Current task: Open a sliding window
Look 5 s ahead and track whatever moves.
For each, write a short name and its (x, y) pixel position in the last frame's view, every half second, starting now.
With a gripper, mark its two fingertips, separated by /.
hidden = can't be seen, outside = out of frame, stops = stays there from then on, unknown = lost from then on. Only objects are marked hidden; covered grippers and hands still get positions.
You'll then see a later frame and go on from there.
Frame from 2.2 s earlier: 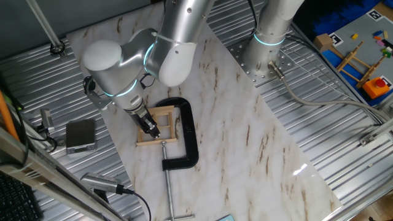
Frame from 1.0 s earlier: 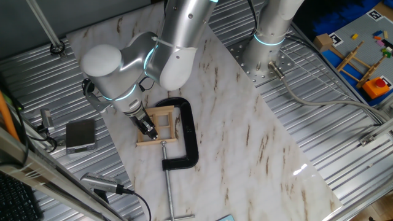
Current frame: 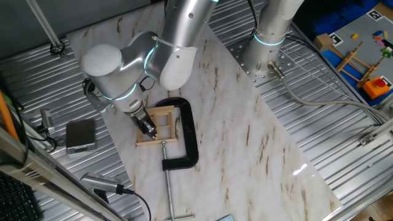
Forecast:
gripper: (154, 137)/(146, 129) (153, 137)/(147, 130) (153, 138)/(147, 132) (153, 139)/(146, 133) (153, 139)/(146, 133) (153, 137)/(146, 131) (149, 131)/(146, 128) (146, 129)/(146, 129) stops

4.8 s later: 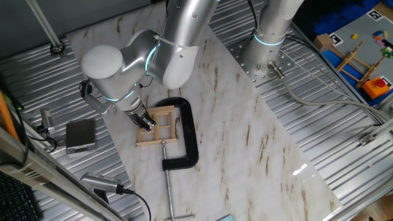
gripper: (147, 128)/(147, 128) (147, 128)/(147, 128) (147, 128)/(147, 128) (146, 122)/(146, 122) (146, 120)/(146, 120) (147, 124)/(145, 115) (148, 127)/(145, 116) (149, 127)/(144, 117) (148, 129)/(144, 118) stops

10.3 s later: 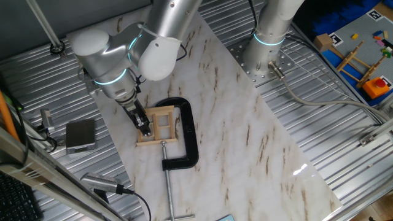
gripper: (149, 136)/(145, 125) (150, 138)/(146, 127) (151, 141)/(146, 129) (151, 138)/(146, 127) (151, 136)/(146, 125) (151, 136)/(146, 125) (151, 138)/(146, 127) (151, 139)/(147, 128) (151, 140)/(147, 129) (152, 136)/(147, 125) (154, 128)/(147, 118)

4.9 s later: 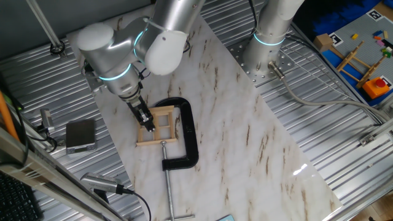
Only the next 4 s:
gripper: (153, 129)/(147, 119) (155, 125)/(147, 116) (156, 125)/(147, 115) (155, 125)/(146, 116) (154, 123)/(149, 118) (153, 122)/(149, 119) (148, 118)/(145, 115) (129, 107)/(129, 106) (123, 103)/(121, 102)

